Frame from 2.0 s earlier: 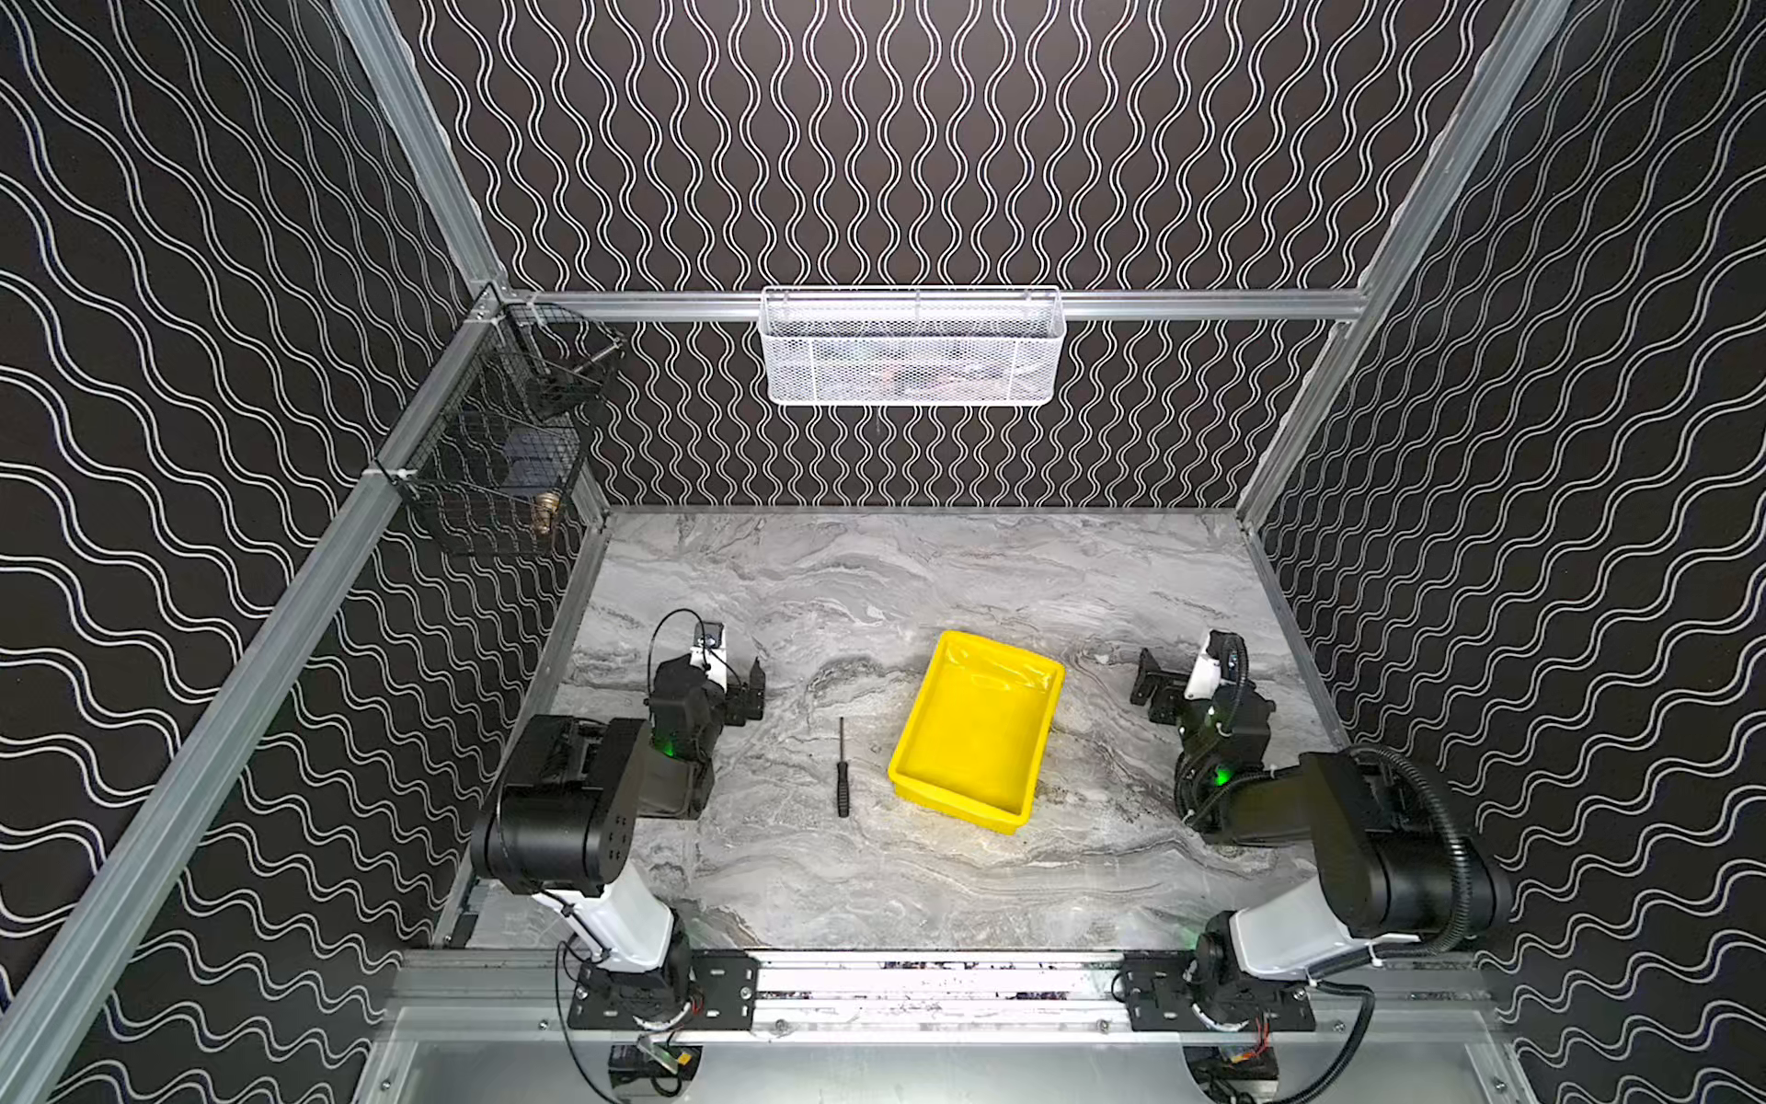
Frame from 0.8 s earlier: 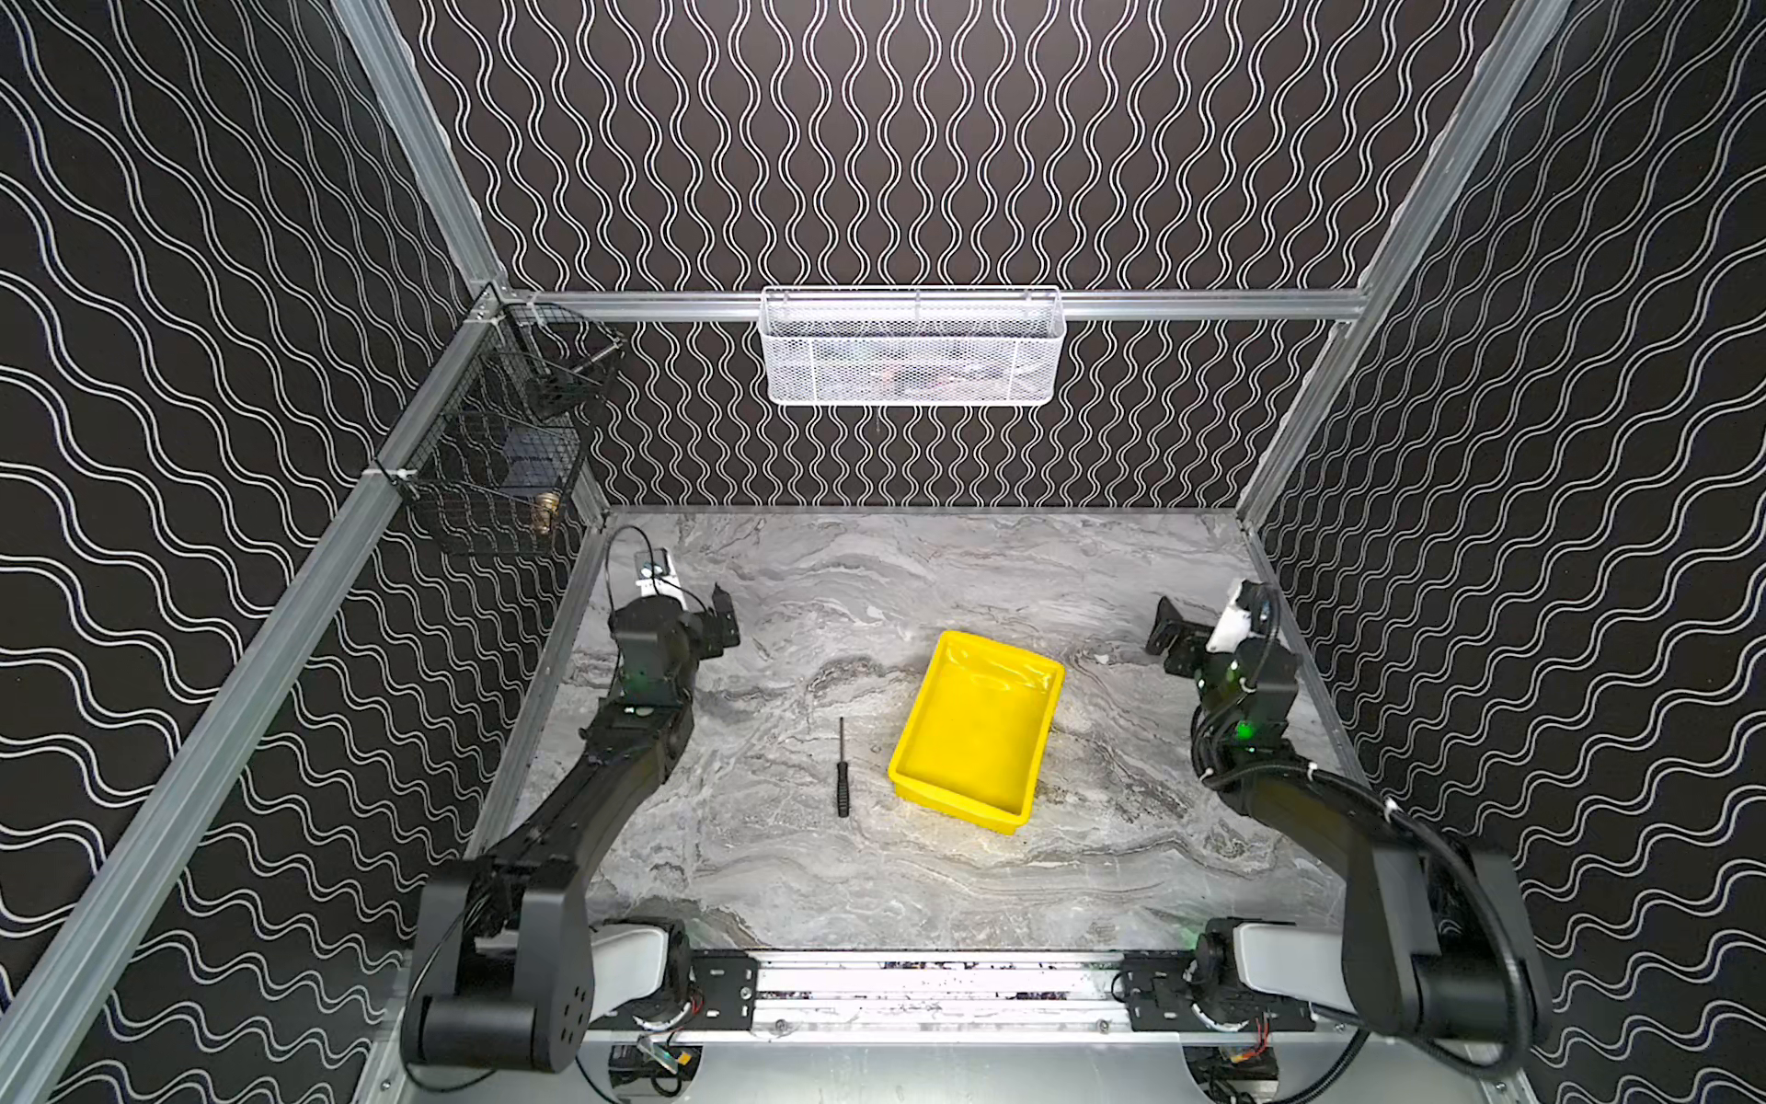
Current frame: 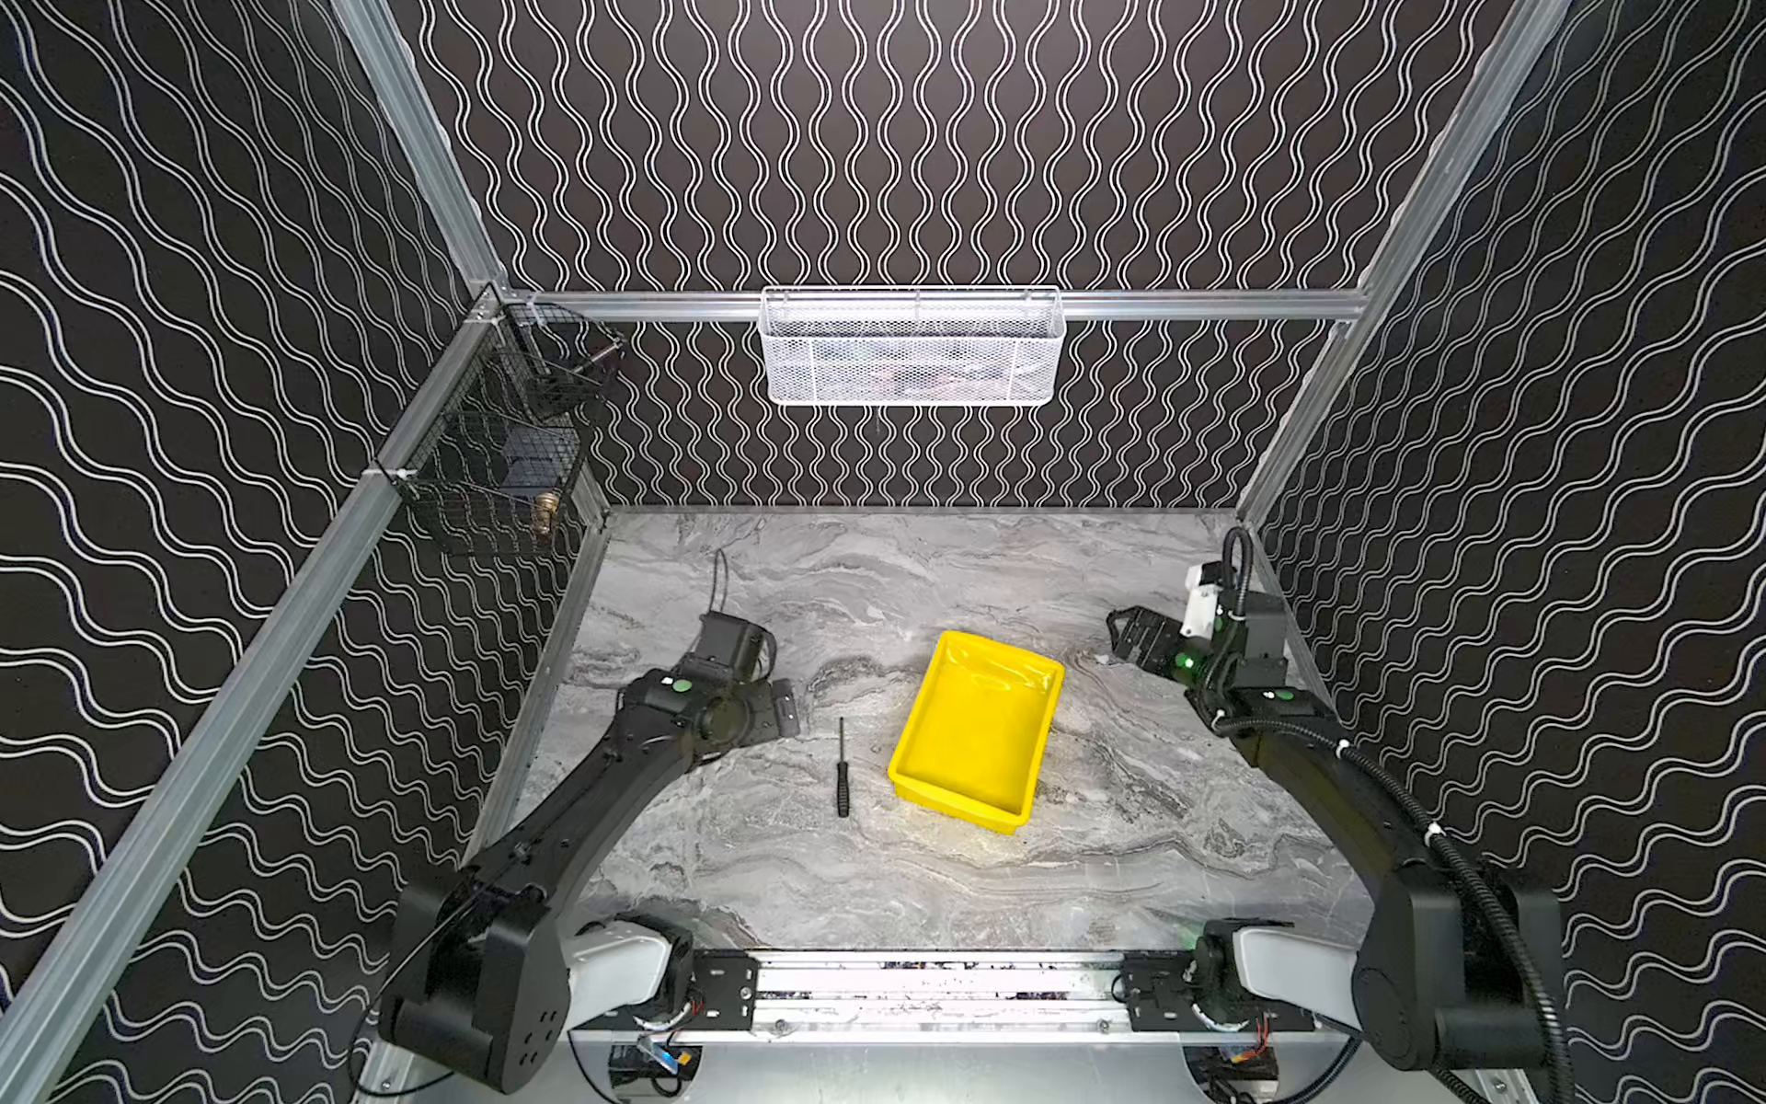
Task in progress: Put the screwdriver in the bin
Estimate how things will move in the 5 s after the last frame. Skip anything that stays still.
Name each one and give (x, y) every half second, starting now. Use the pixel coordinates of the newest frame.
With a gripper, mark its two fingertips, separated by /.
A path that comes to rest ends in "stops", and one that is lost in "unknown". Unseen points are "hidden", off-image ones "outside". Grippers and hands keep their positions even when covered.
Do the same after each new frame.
black screwdriver: (842, 770) (842, 770) (842, 770) (842, 770) (842, 770) (837, 770) (844, 757) (842, 723) (852, 695) (878, 690) (934, 709)
robot's left gripper: (714, 728)/(786, 716) (757, 742)/(817, 737) (800, 750)/(854, 750) (815, 780)/(857, 783) (826, 786)/(853, 788) (831, 788)/(844, 789) (841, 775)/(848, 776) (839, 737)/(848, 738) (850, 704)/(859, 706) (873, 702)/(882, 703) (931, 719)/(939, 721)
robot's right gripper: (1110, 618)/(1166, 639) (1084, 628)/(1136, 647) (1083, 626)/(1137, 645) (1084, 624)/(1138, 642) (1080, 633)/(1135, 648) (1072, 648)/(1125, 661) (1051, 675)/(1105, 681) (1039, 703)/(1085, 707) (1012, 692)/(1057, 694) (987, 674)/(1029, 677) (1010, 649)/(1056, 653)

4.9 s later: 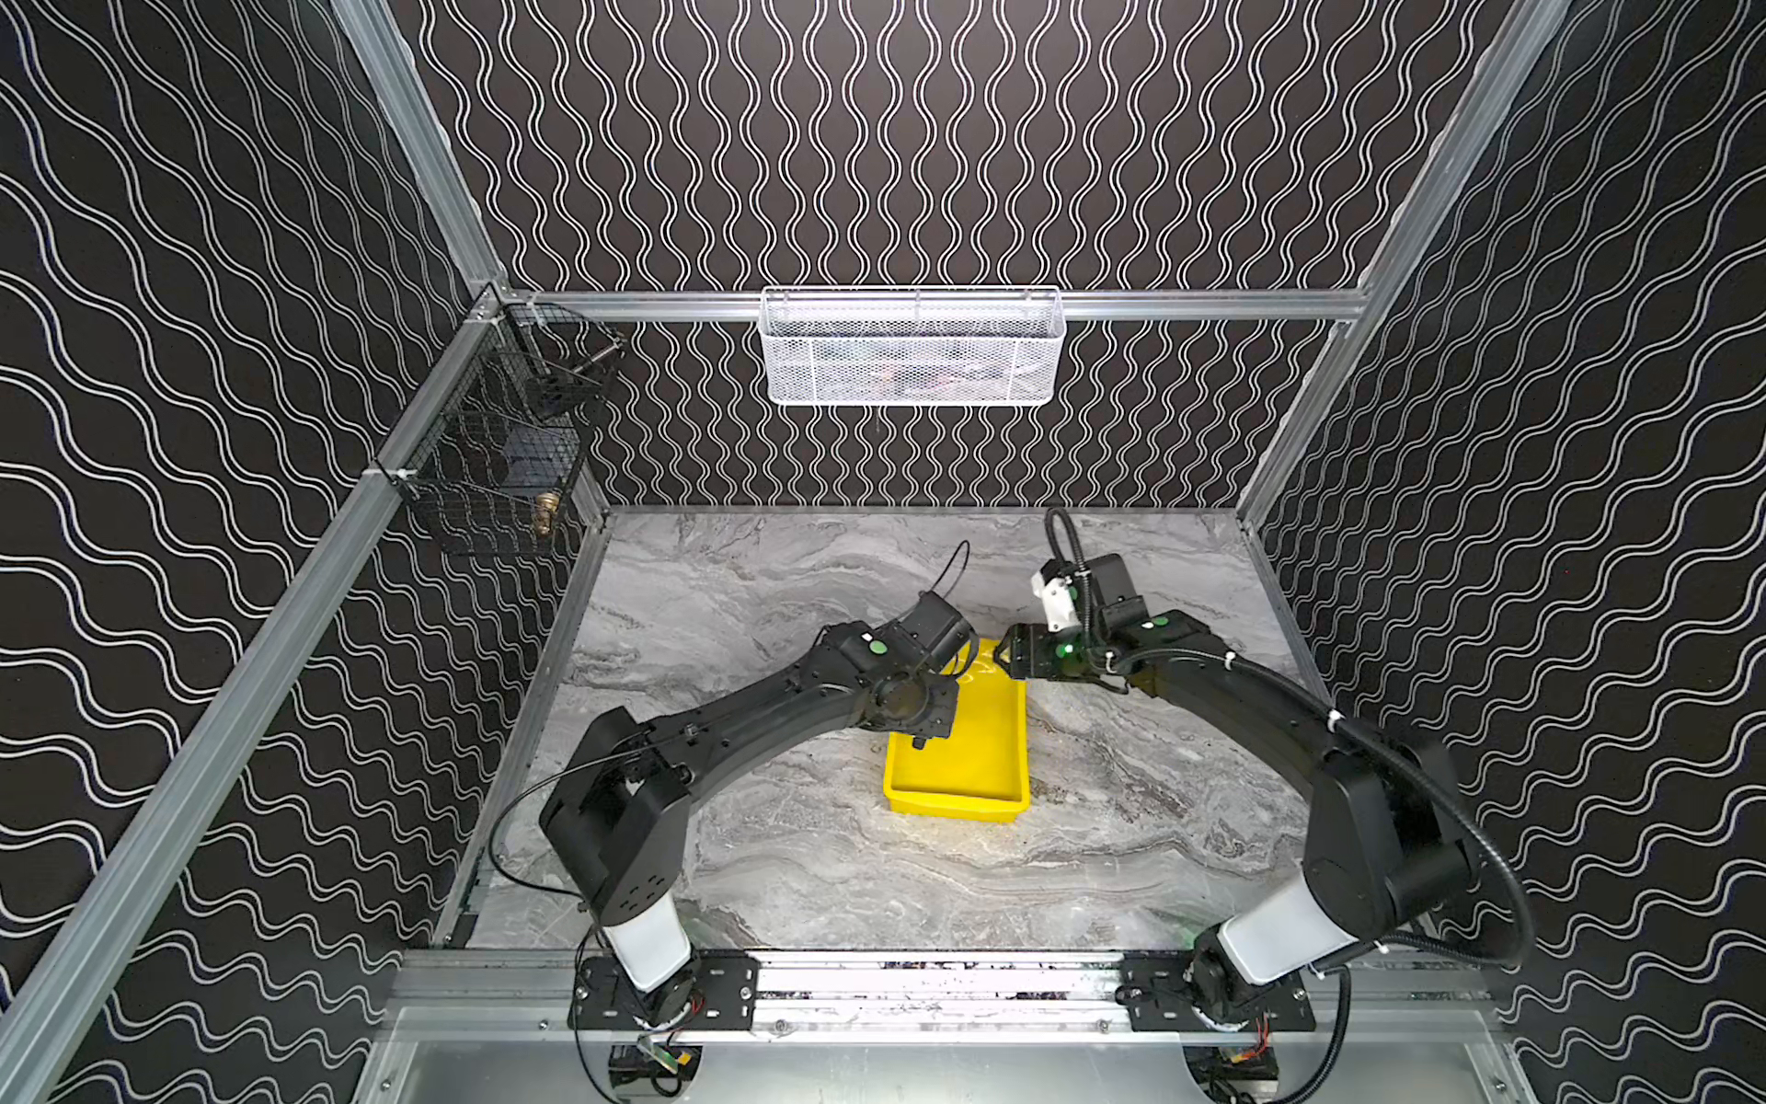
black screwdriver: (930, 704) (960, 742) stops
robot's left gripper: (924, 715)/(933, 718) (954, 753)/(962, 755) (948, 748)/(982, 759) (935, 617)/(1006, 638) (746, 578)/(822, 586) (660, 655)/(733, 653) (656, 646)/(727, 646) (661, 656)/(729, 659) (681, 645)/(745, 653) stops
robot's right gripper: (996, 656)/(1042, 659) (1077, 661)/(1127, 673) (1086, 674)/(1137, 686) (1102, 623)/(1158, 635) (1158, 570)/(1225, 589) (1168, 598)/(1233, 621) (1159, 605)/(1228, 614) (1141, 663)/(1208, 669) (1133, 670)/(1200, 672) (1138, 647)/(1205, 651) (1131, 670)/(1198, 670)

